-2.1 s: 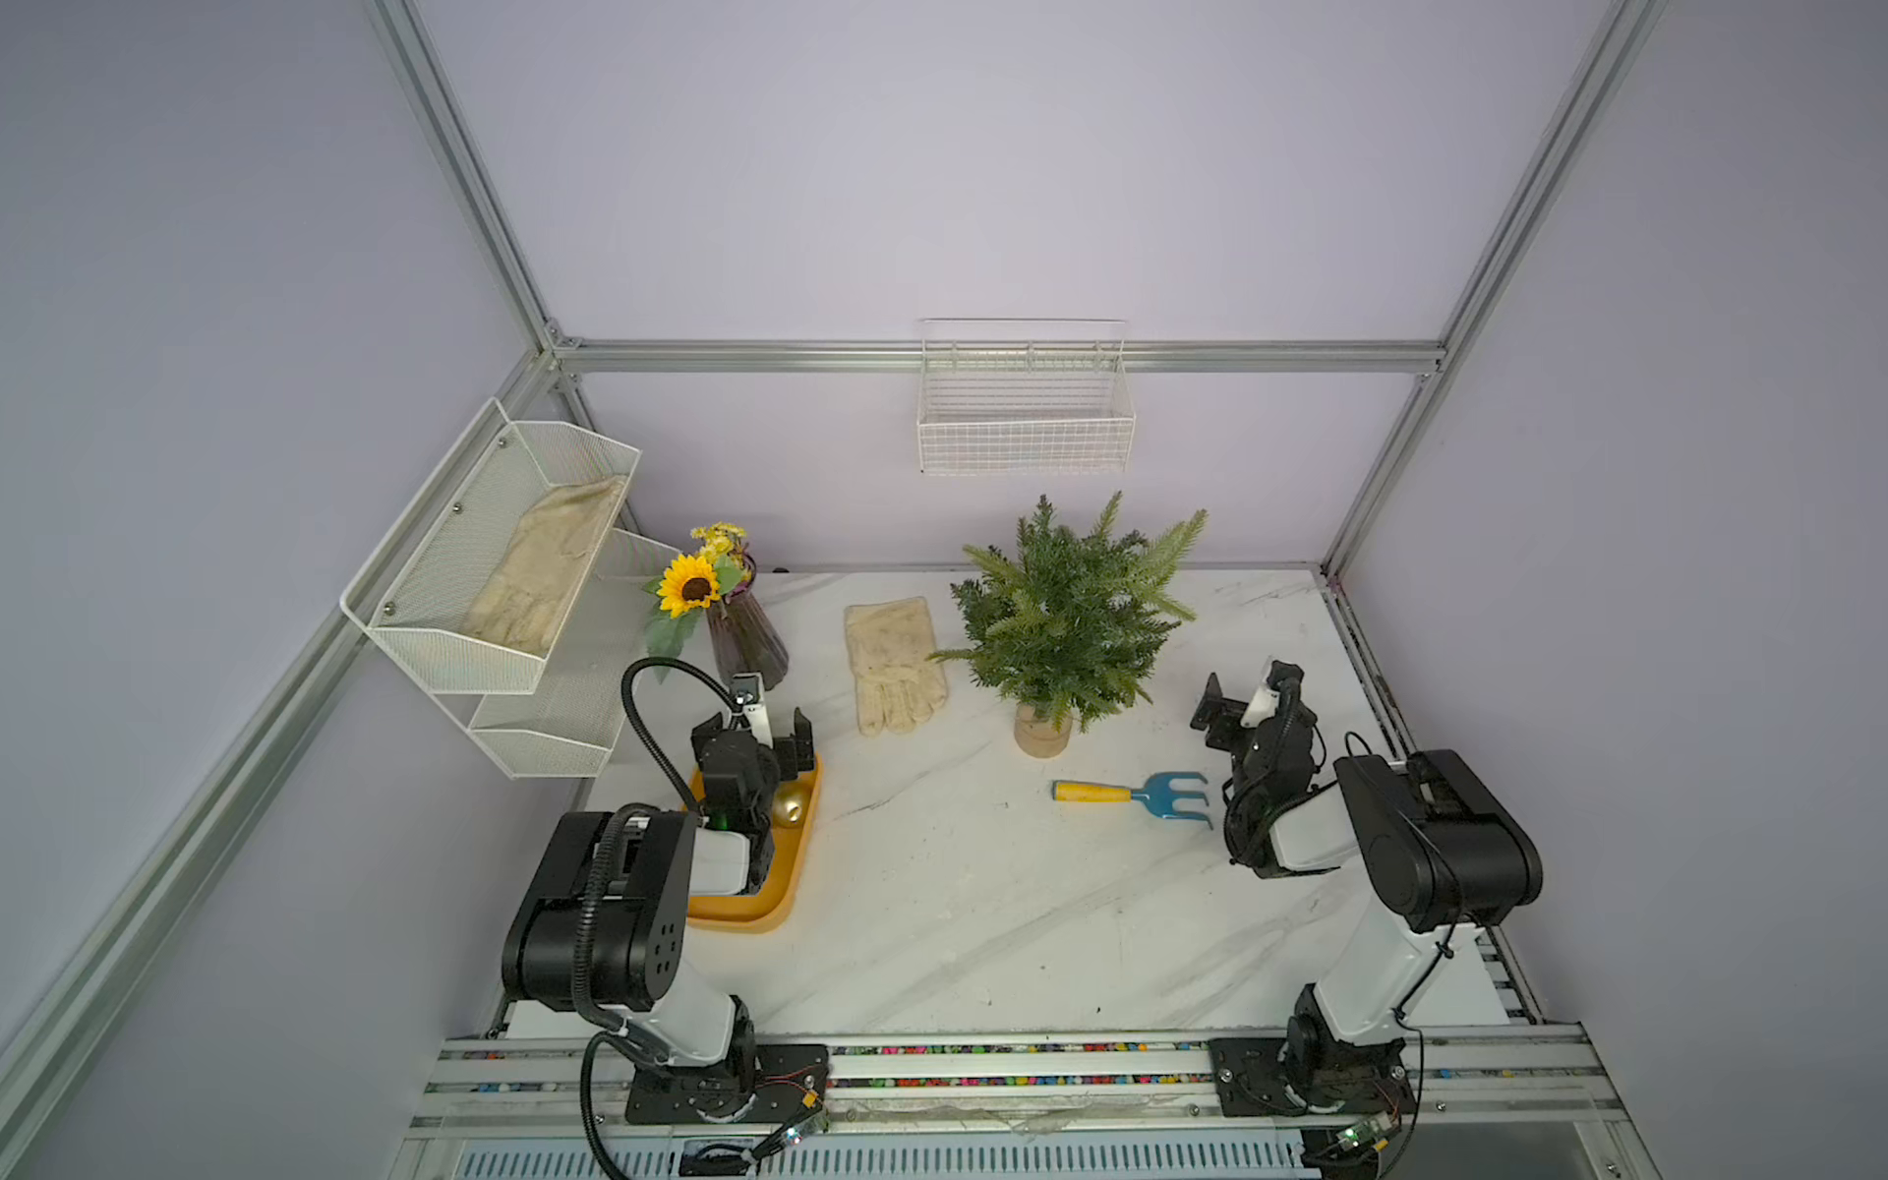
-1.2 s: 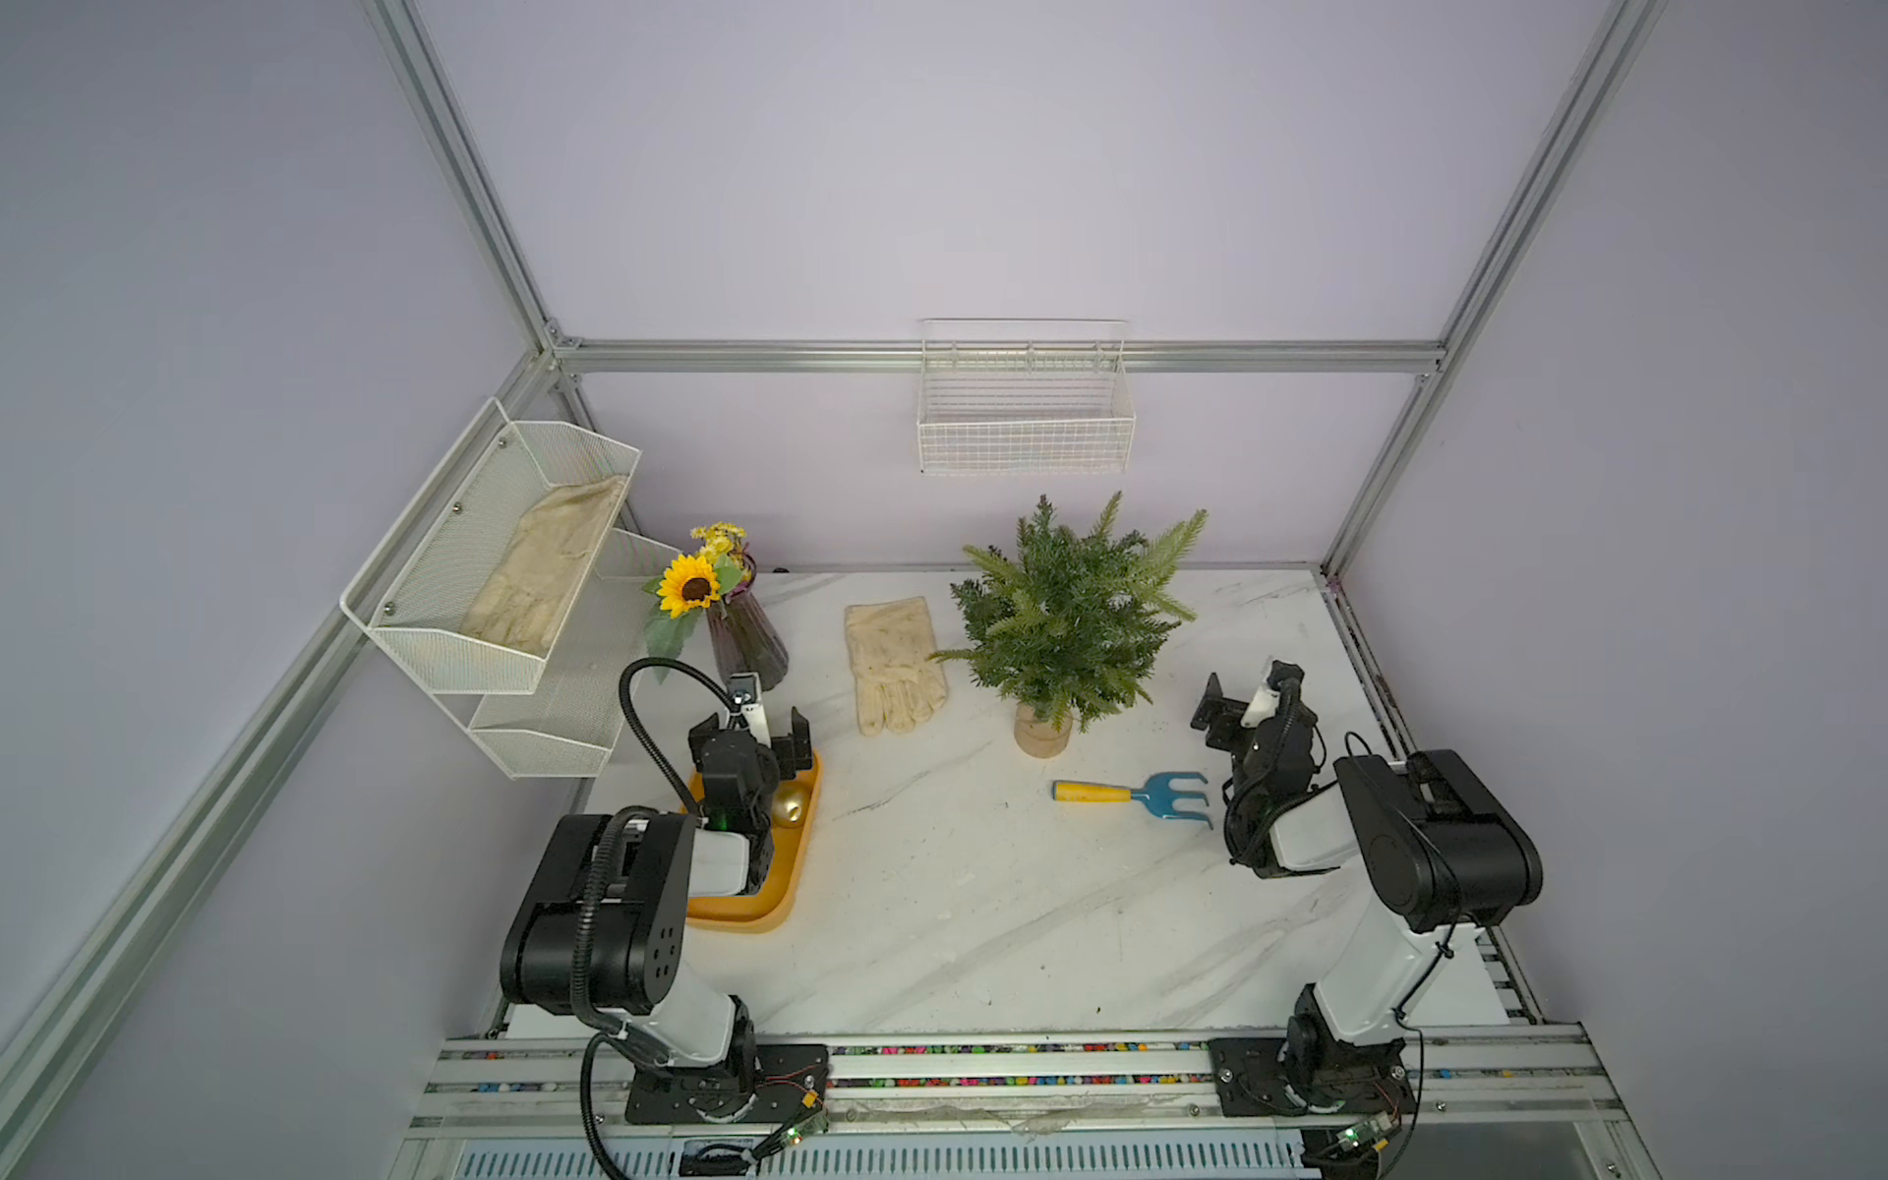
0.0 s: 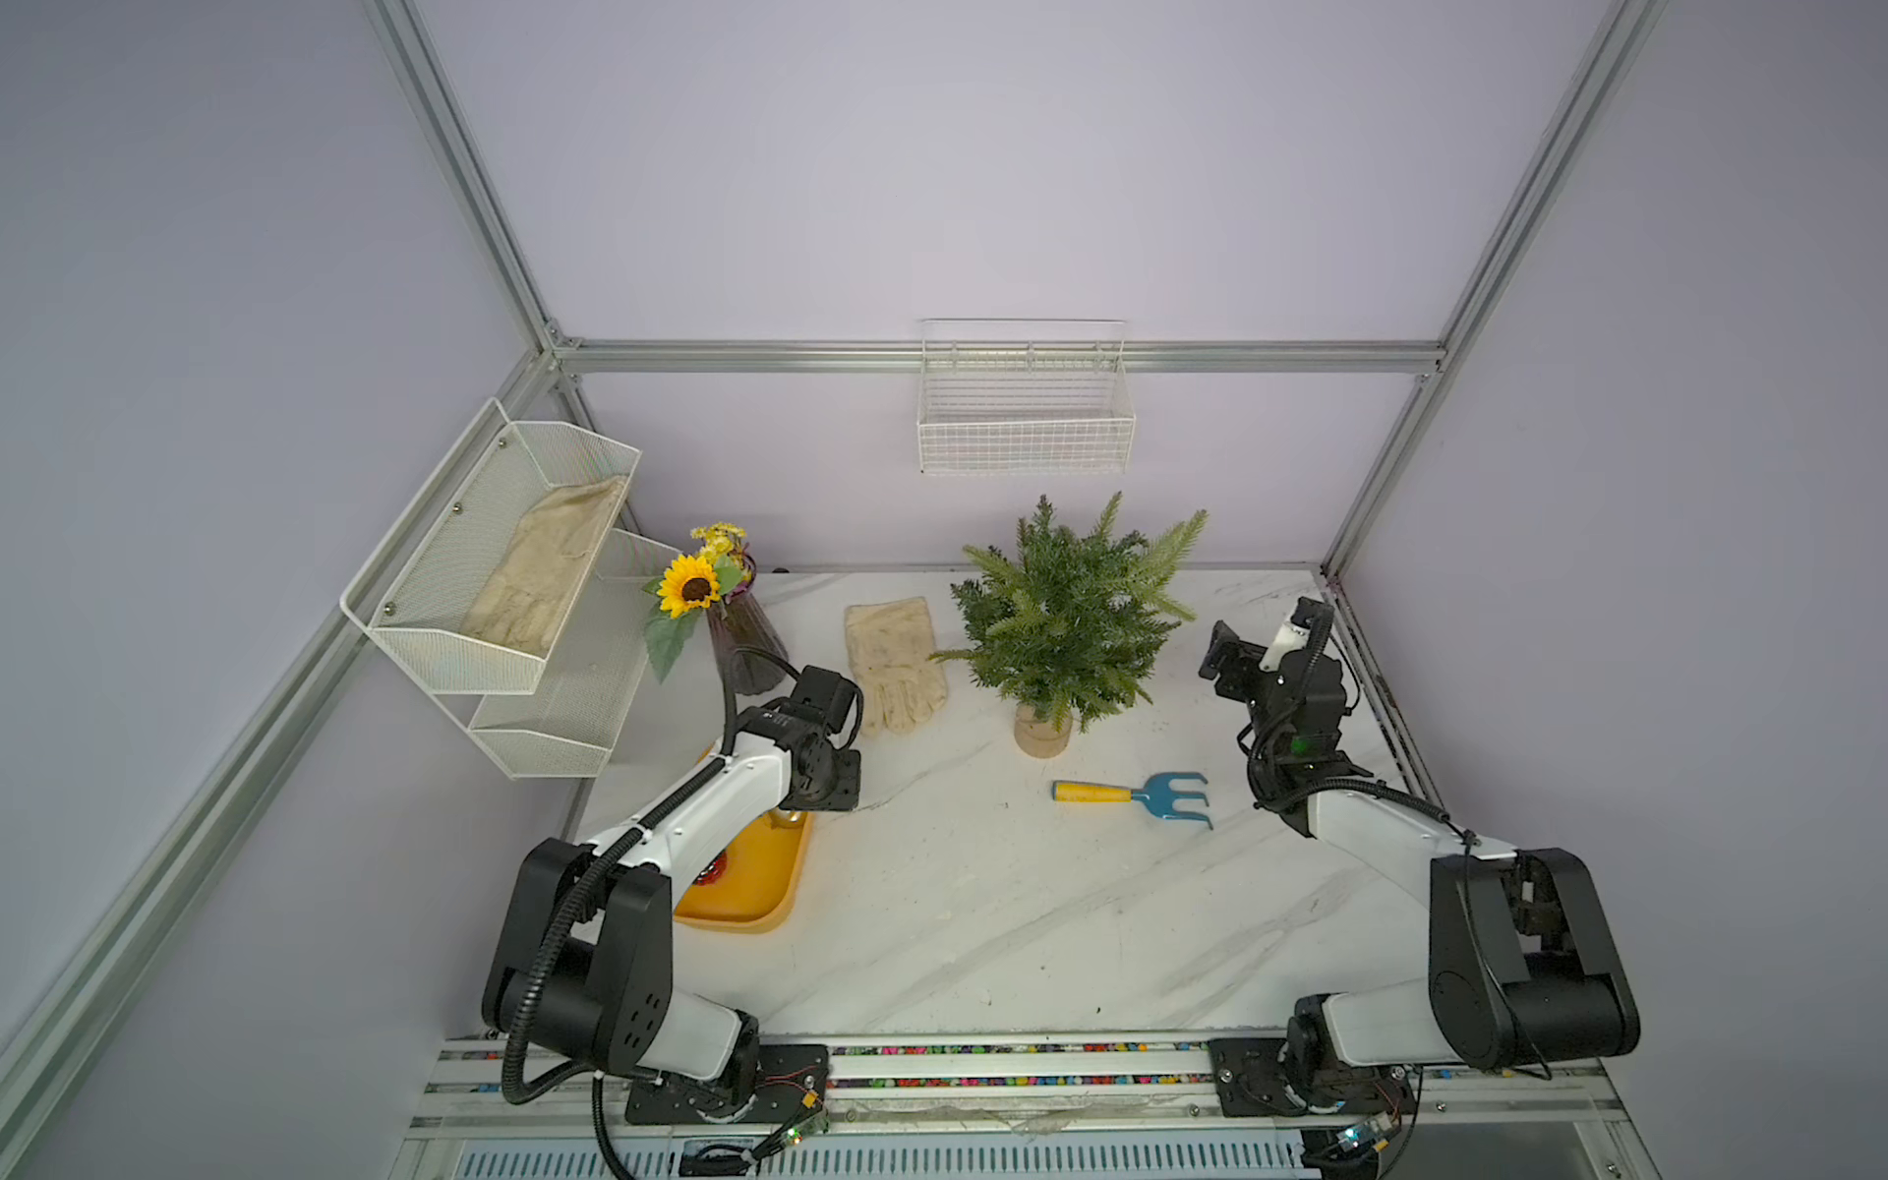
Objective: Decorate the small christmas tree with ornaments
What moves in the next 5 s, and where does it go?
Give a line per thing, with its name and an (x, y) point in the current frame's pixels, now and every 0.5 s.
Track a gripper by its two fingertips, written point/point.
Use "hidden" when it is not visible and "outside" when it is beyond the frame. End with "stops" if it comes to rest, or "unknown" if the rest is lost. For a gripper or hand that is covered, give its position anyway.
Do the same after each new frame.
yellow plastic tray: (749, 838) (749, 838) (778, 833) (831, 824) (894, 845) (960, 871) (1055, 901) stops
gold ball ornament: (788, 802) (788, 802) hidden hidden hidden hidden (1053, 870) hidden hidden (1047, 873) (1047, 873)
red ball ornament: (708, 861) (708, 861) hidden hidden hidden (900, 853) (990, 875) stops
robot's left gripper: (811, 792)/(842, 792) (814, 801)/(822, 802) (840, 796)/(843, 797) (905, 815)/(907, 817) (951, 863)/(952, 866) (1016, 915)/(1017, 919) (1112, 970)/(1112, 974) (1104, 933)/(1112, 982) (1039, 804)/(1067, 852) (874, 734)/(923, 762) (824, 735)/(877, 754)
robot's right gripper: (1218, 624)/(1283, 642) (1212, 626)/(1276, 643) (1212, 625)/(1275, 639) (1204, 637)/(1268, 645) (1203, 637)/(1265, 645) (1205, 636)/(1268, 643) (1205, 634)/(1269, 641) (1209, 628)/(1270, 637) (1124, 673)/(1175, 678) (1041, 786)/(1087, 780) (1013, 863)/(1058, 869)

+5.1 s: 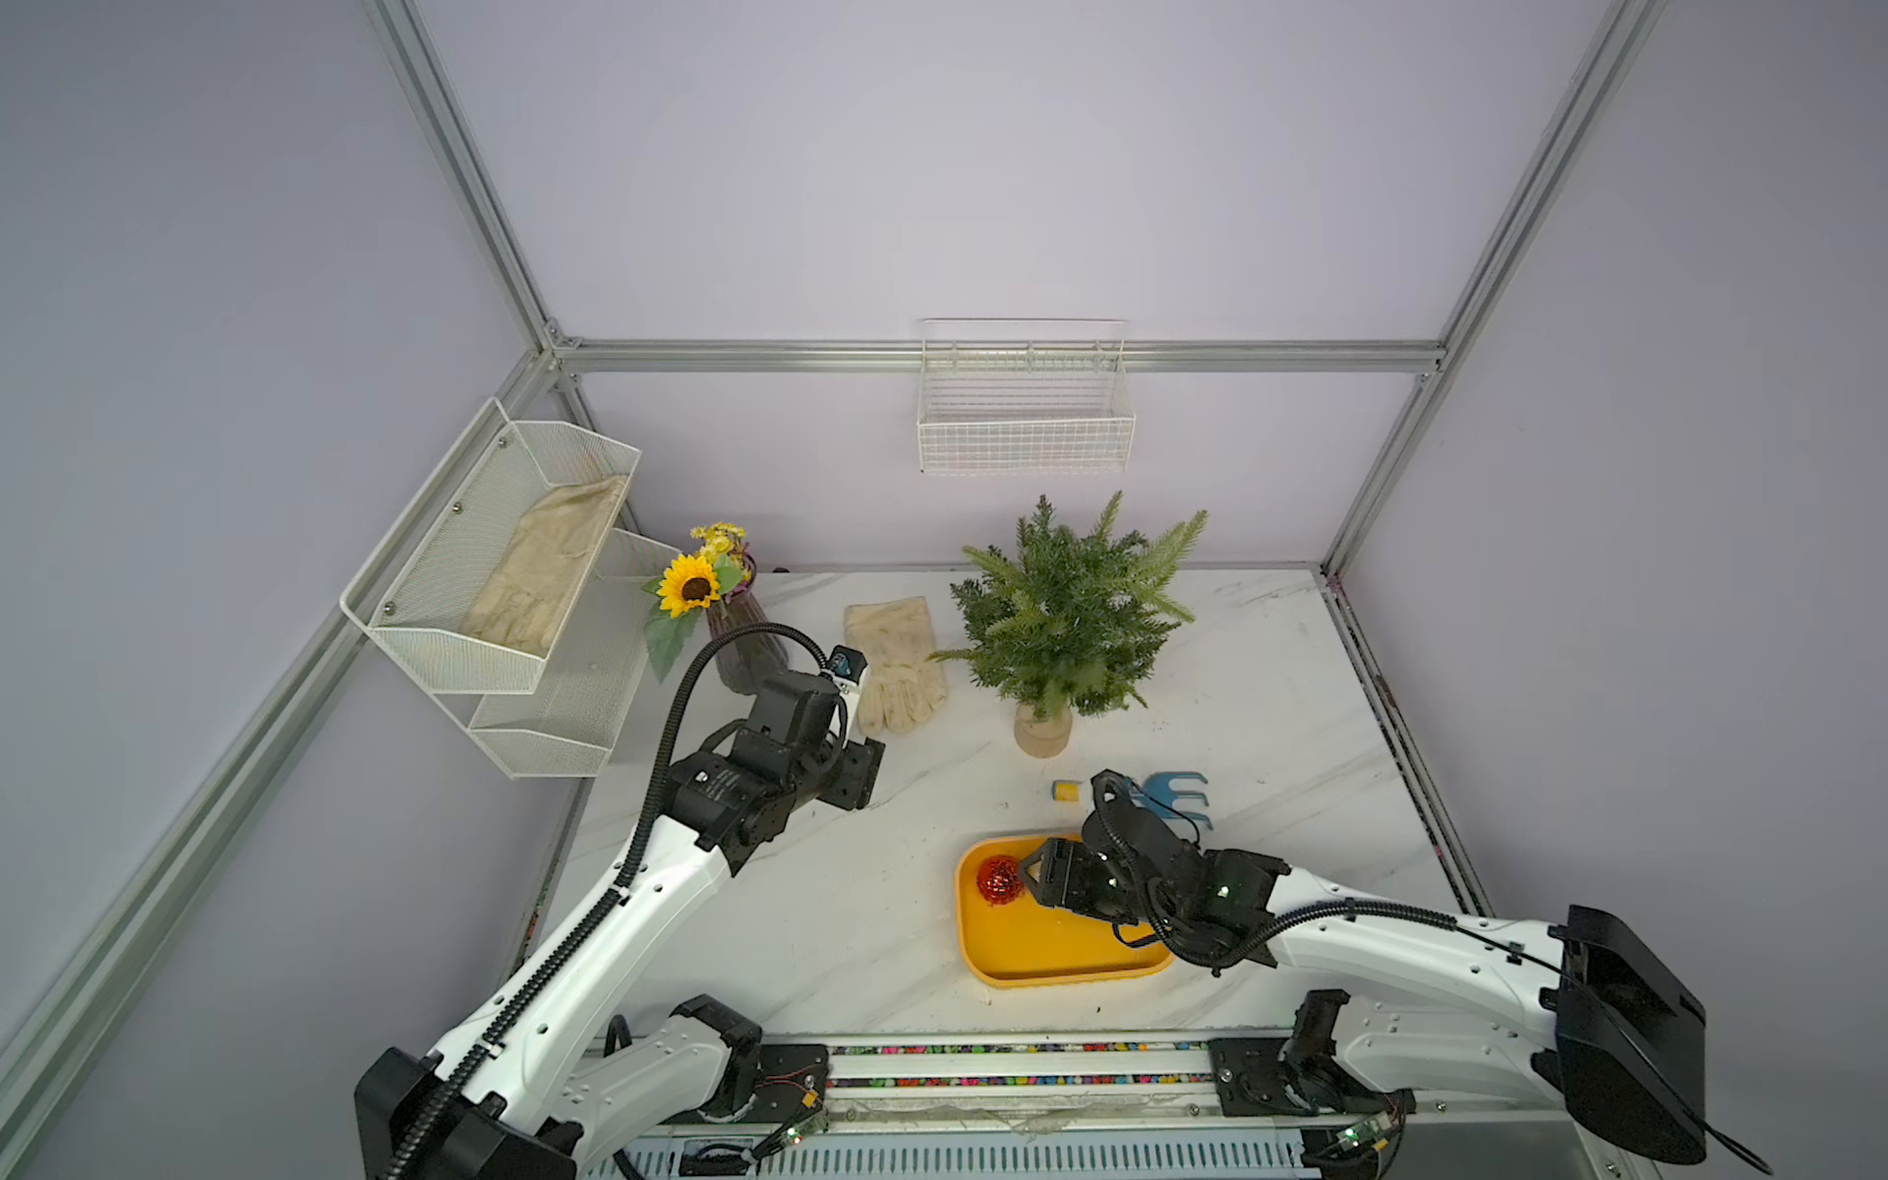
gold ball ornament: (1047, 873) (1047, 873) (1045, 869) (1046, 867) (1049, 866) (1050, 862) (1052, 834) (1053, 795) (1043, 716) (1018, 609) (1014, 535)
robot's left gripper: (824, 736)/(877, 755) (823, 735)/(876, 754) (826, 737)/(878, 757) (826, 737)/(878, 757) (826, 737)/(877, 757) (825, 737)/(877, 757) (833, 738)/(883, 758) (863, 717)/(910, 745) (872, 703)/(919, 730) (858, 641)/(912, 661) (863, 606)/(908, 617)
robot's right gripper: (1019, 868)/(1063, 881) (1025, 881)/(1066, 906) (1029, 860)/(1065, 890) (1029, 863)/(1066, 892) (1031, 861)/(1067, 889) (1034, 859)/(1068, 885) (1040, 837)/(1074, 857) (1037, 801)/(1076, 804) (1017, 732)/(1055, 718) (995, 617)/(1034, 600) (970, 546)/(1010, 531)

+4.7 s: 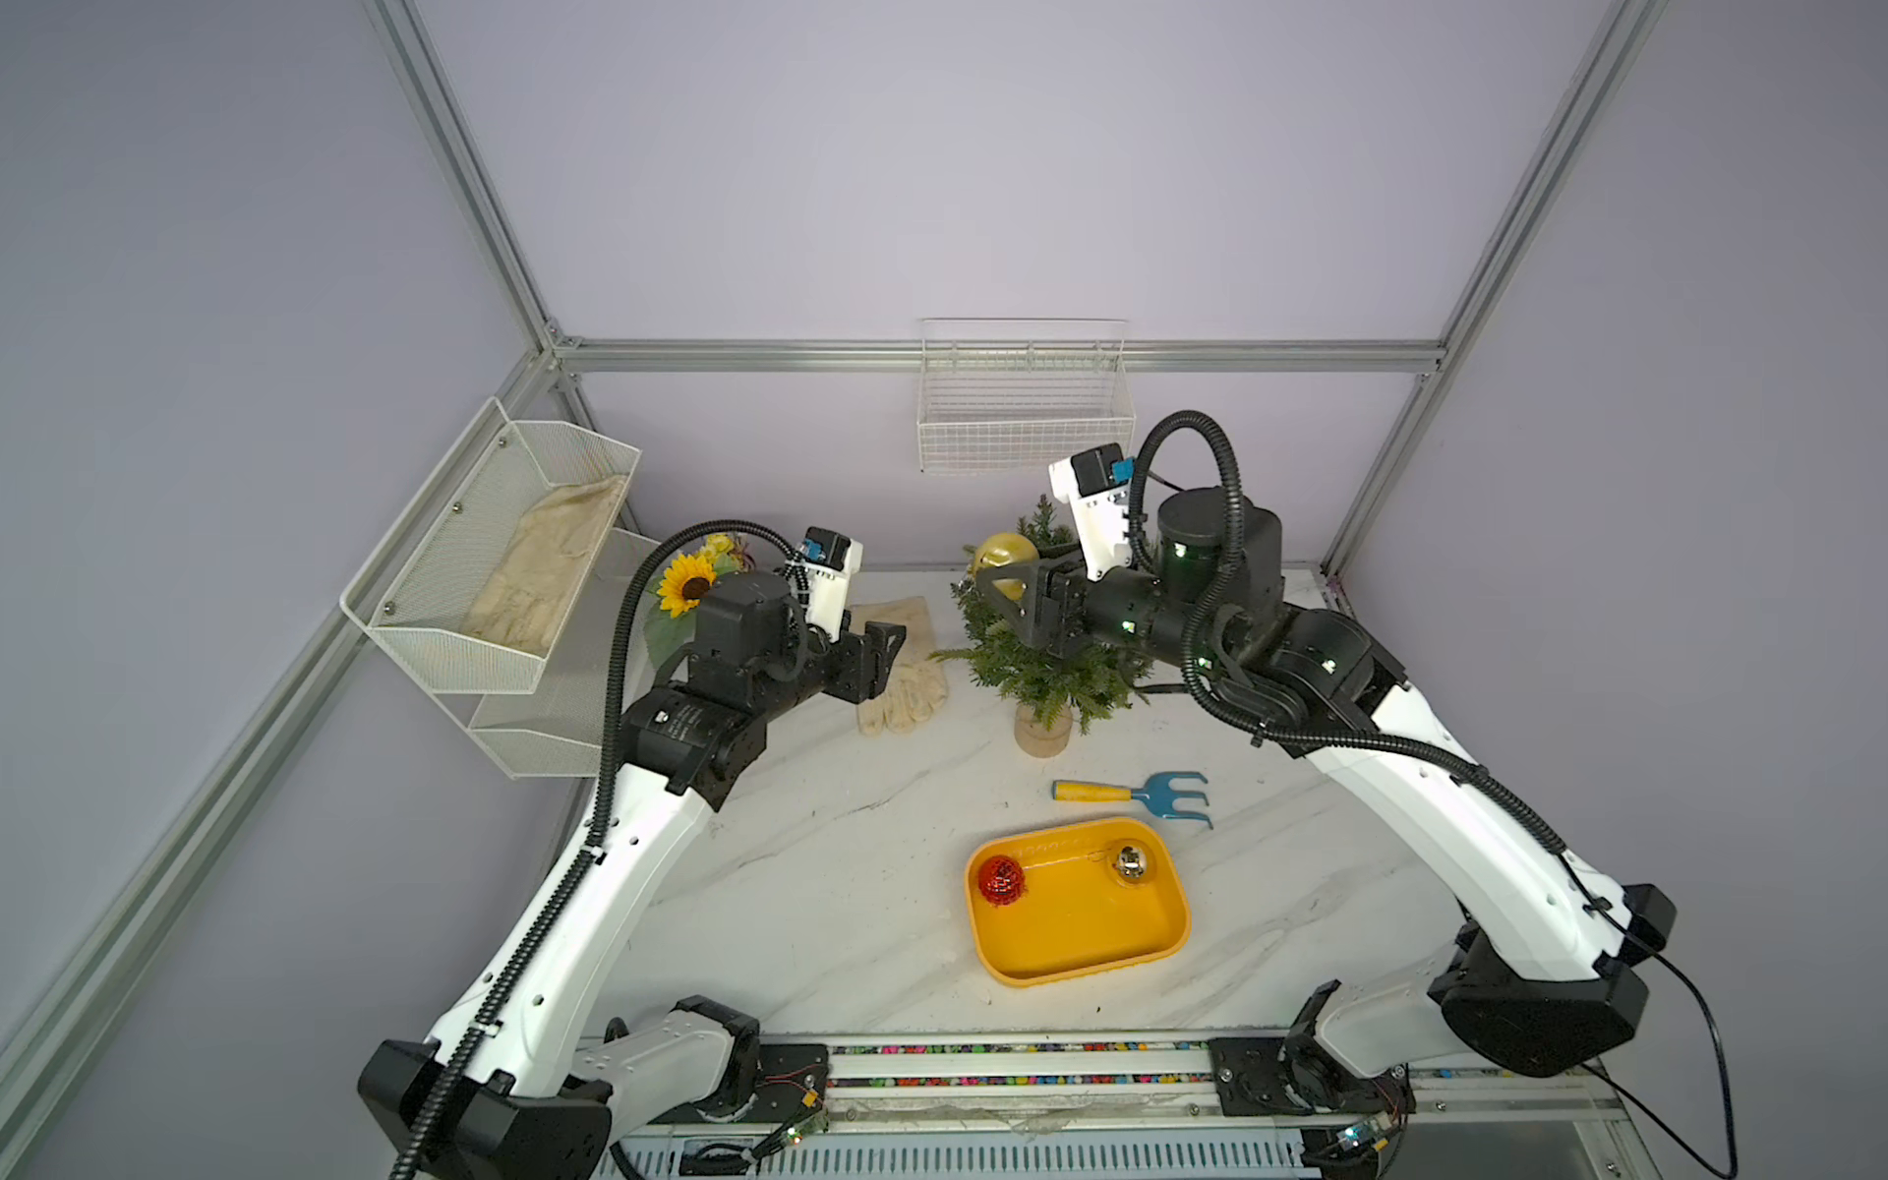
gold ball ornament: (1006, 563) (1021, 518) (1063, 499) (1039, 511) (1044, 516) (1045, 526) (1054, 534) (1065, 534) (1068, 537) (1076, 539) (1064, 567)
robot's left gripper: (854, 618)/(903, 632) (876, 579)/(919, 591) (917, 547)/(959, 561) (917, 551)/(959, 566) (919, 552)/(961, 566) (925, 555)/(965, 569) (938, 559)/(965, 569) (971, 551)/(990, 558) (1008, 552)/(1009, 553) (1022, 563)/(1023, 564) (1028, 560)/(1028, 560)
robot's right gripper: (978, 579)/(1017, 563) (996, 525)/(1036, 513) (1034, 509)/(1072, 499) (1013, 520)/(1049, 510) (1019, 524)/(1054, 514) (1020, 535)/(1055, 525) (1031, 543)/(1066, 533) (1042, 545)/(1078, 535) (1047, 546)/(1083, 536) (1053, 546)/(1088, 536) (1048, 561)/(1082, 551)

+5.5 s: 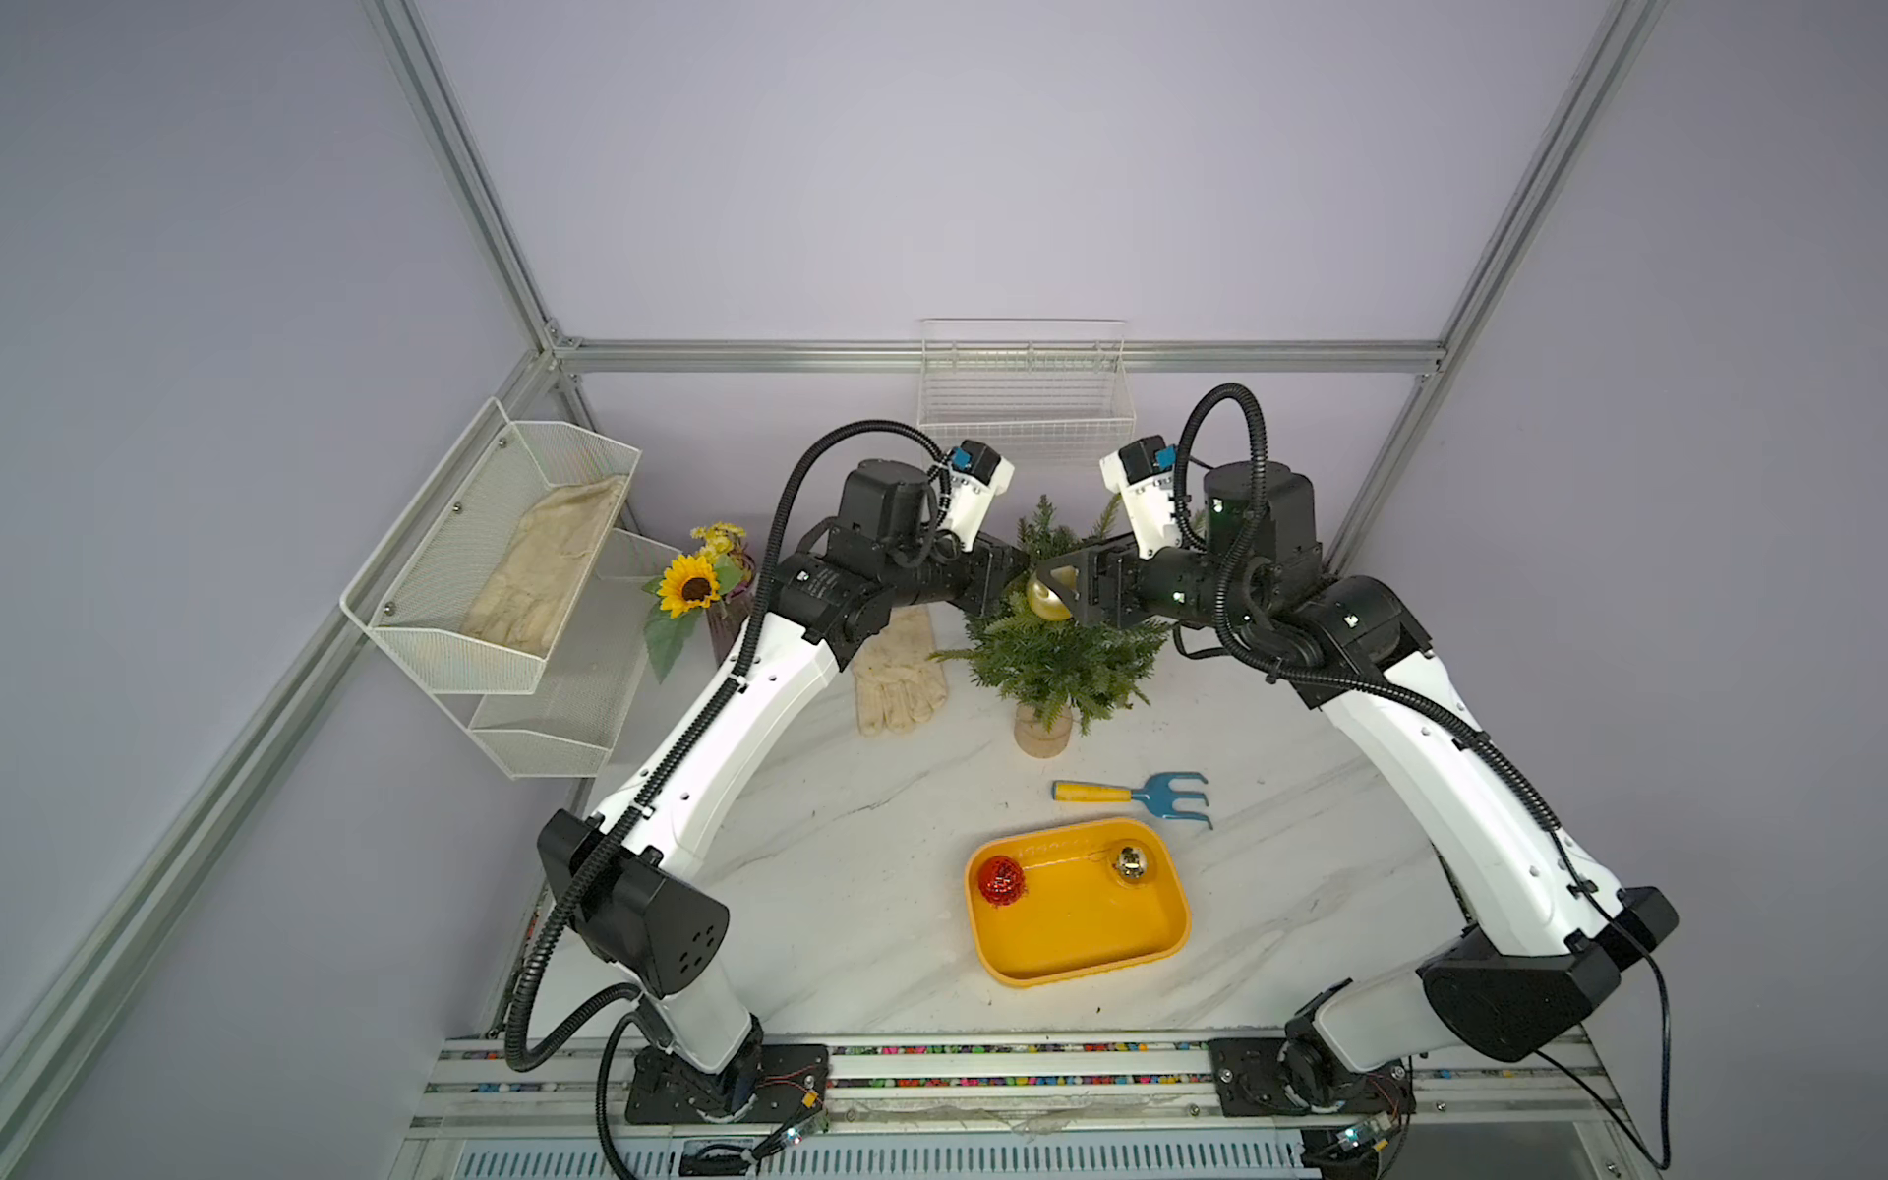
robot's left gripper: (1028, 560)/(1029, 561) (1028, 560)/(1028, 560) (998, 543)/(999, 544) (936, 606)/(940, 608) (890, 705)/(899, 708) (884, 712)/(893, 715) stops
robot's right gripper: (1037, 571)/(1084, 554) (1045, 567)/(1094, 550) (1060, 569)/(1108, 554) (1078, 668)/(1121, 657) (1089, 817)/(1135, 810) (1092, 865)/(1147, 871) (1108, 846)/(1153, 887) (1112, 845)/(1151, 889) (1116, 847)/(1151, 889) (1114, 848)/(1147, 887) (1098, 816)/(1137, 845)

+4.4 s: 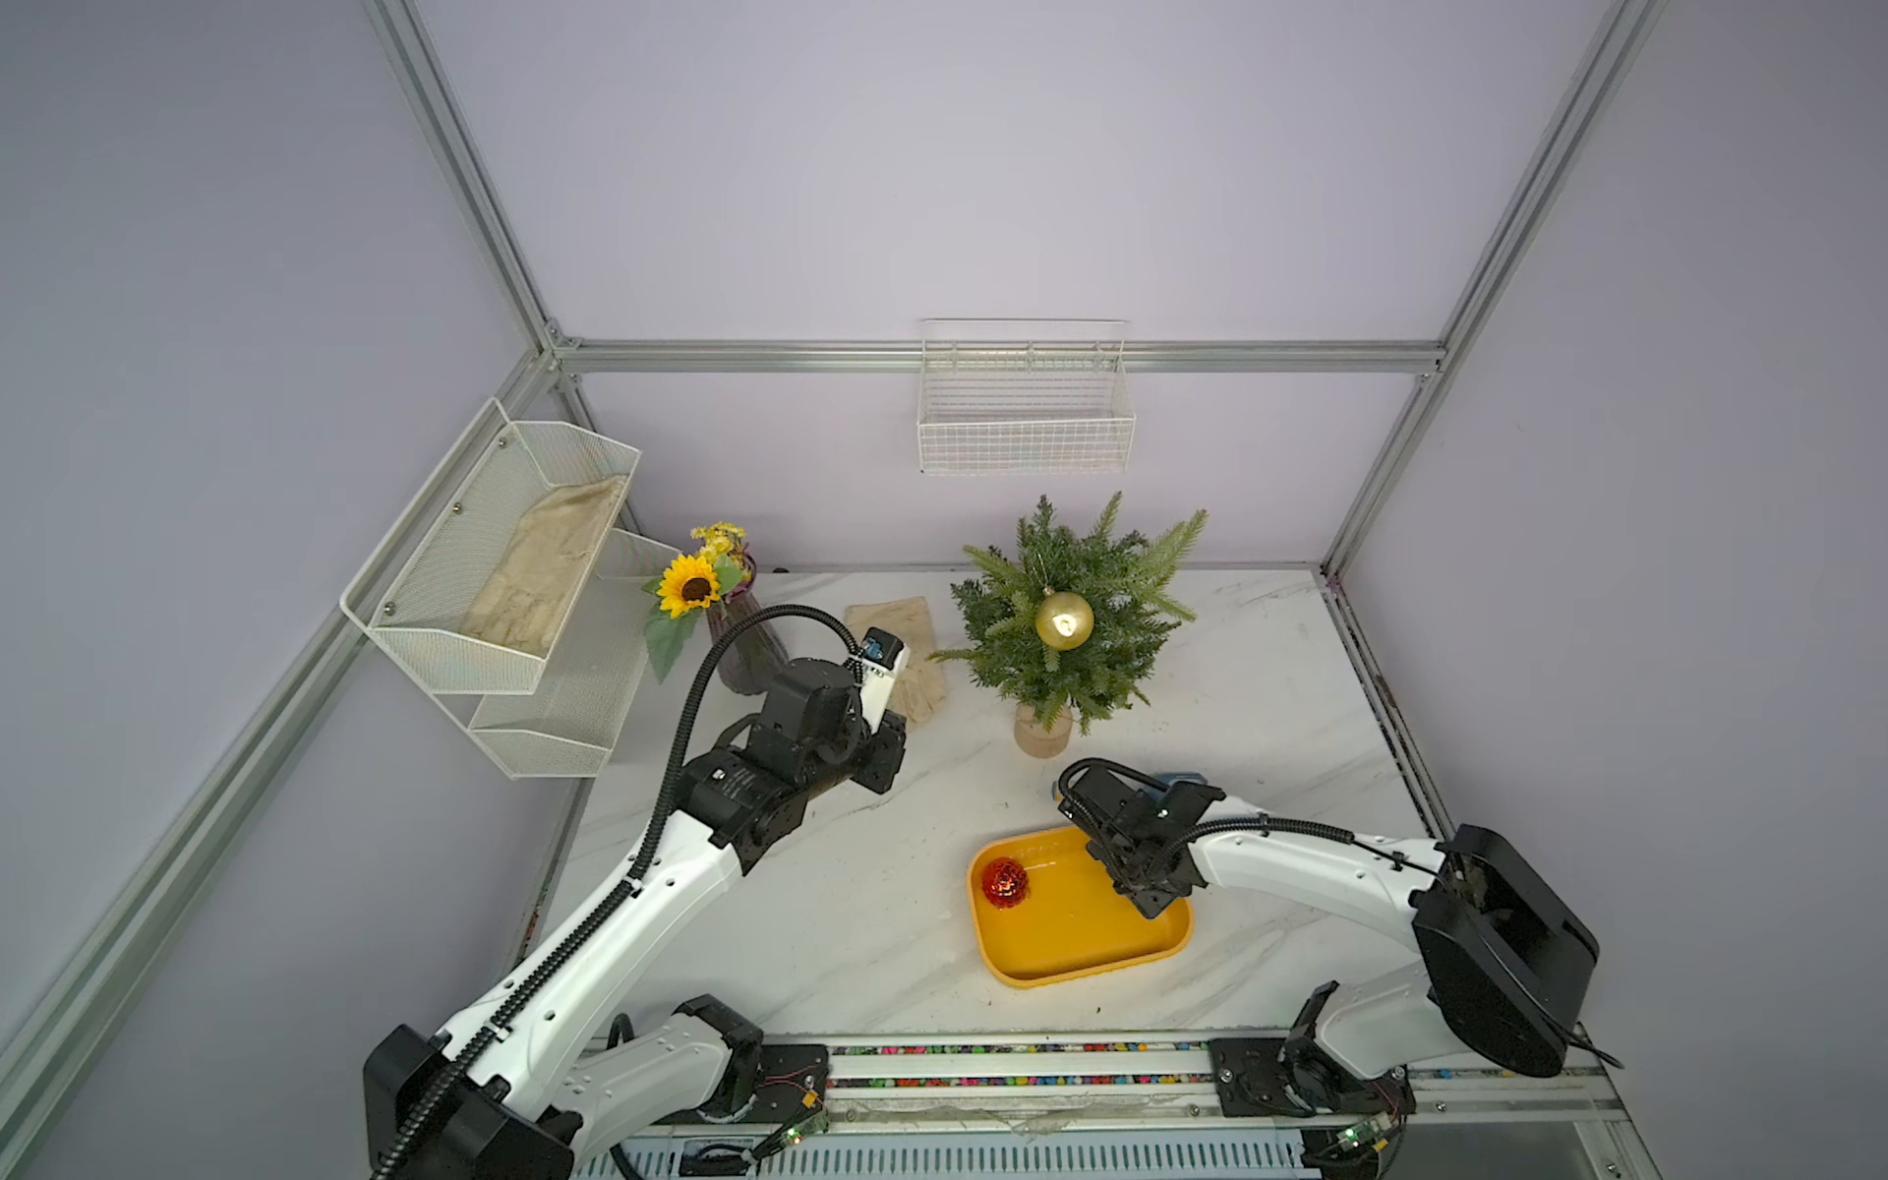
silver ball ornament: hidden hidden (1097, 779) (1107, 727) (1152, 608) (1186, 561) (1205, 542) (1188, 558) (1181, 603) (1174, 649) (1167, 638)
robot's left gripper: (893, 717)/(904, 722) (893, 717)/(904, 723) (901, 721)/(912, 727) (916, 693)/(928, 700) (941, 622)/(954, 630) (964, 598)/(978, 607) (965, 598)/(979, 606) (967, 596)/(981, 604) stops
robot's right gripper: (1114, 848)/(1147, 888) (1106, 826)/(1144, 859) (1084, 795)/(1125, 807) (1080, 734)/(1121, 732) (1119, 614)/(1163, 613) (1165, 542)/(1207, 547) (1182, 547)/(1215, 552) (1171, 550)/(1203, 556) (1194, 578)/(1228, 582) (1156, 655)/(1186, 658) (1141, 643)/(1174, 647)

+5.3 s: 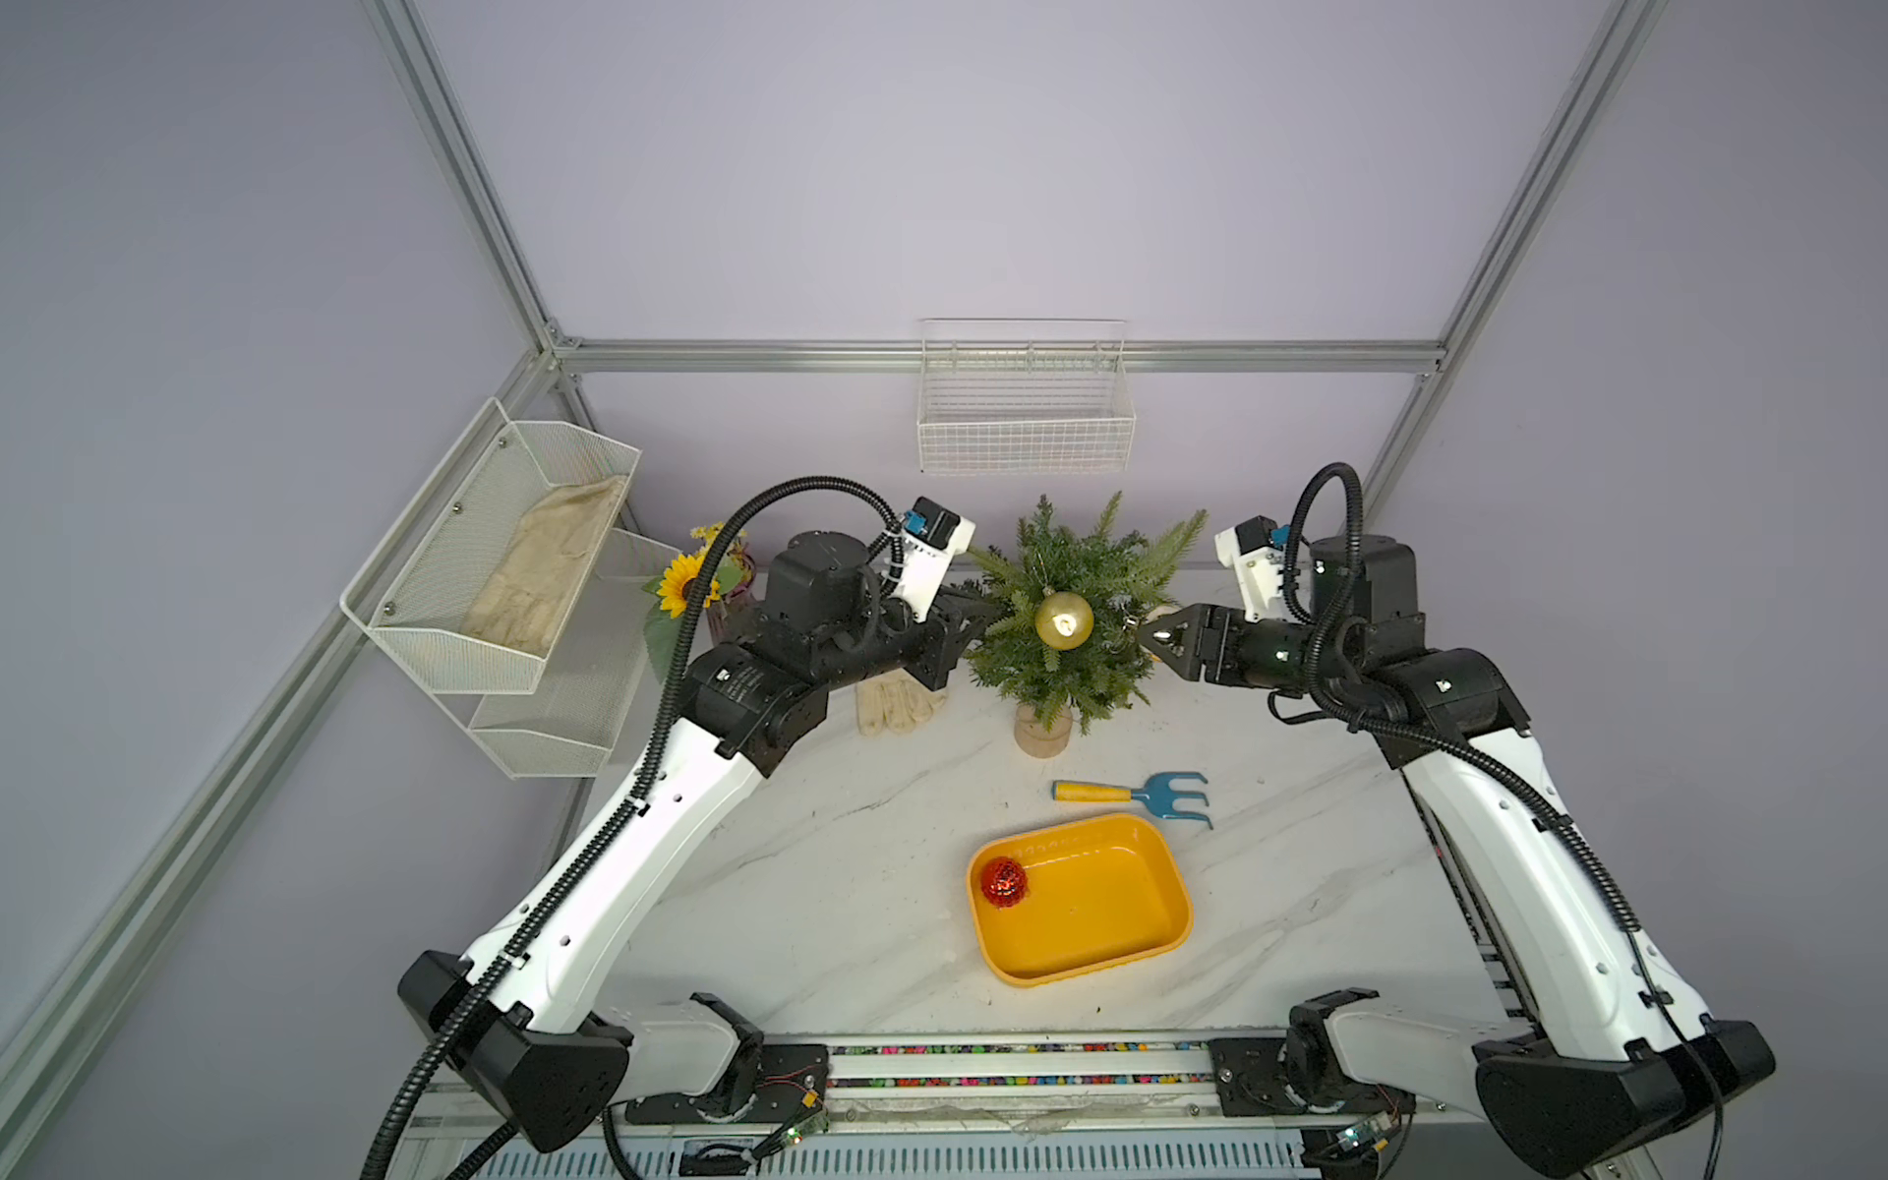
silver ball ornament: (1162, 631) (1154, 626) (1146, 621) (1154, 626) (1165, 634) (1164, 654) (1162, 670) (1159, 673) (1159, 678) (1156, 687) (1148, 670)
robot's left gripper: (980, 602)/(994, 612) (978, 602)/(992, 611) (978, 602)/(992, 611) (981, 603)/(994, 612) (996, 612)/(1009, 622) (998, 614)/(1012, 624) (1000, 615)/(1014, 625) (1001, 615)/(1015, 625) (1001, 615)/(1015, 626) (1002, 616)/(1017, 627) (1009, 704)/(1026, 717)
robot's right gripper: (1139, 634)/(1173, 639) (1129, 622)/(1161, 628) (1118, 625)/(1150, 628) (1134, 615)/(1172, 618) (1139, 637)/(1177, 641) (1139, 658)/(1175, 665) (1138, 670)/(1174, 676) (1143, 670)/(1182, 677) (1143, 672)/(1186, 679) (1150, 670)/(1199, 678) (1173, 664)/(1227, 674)

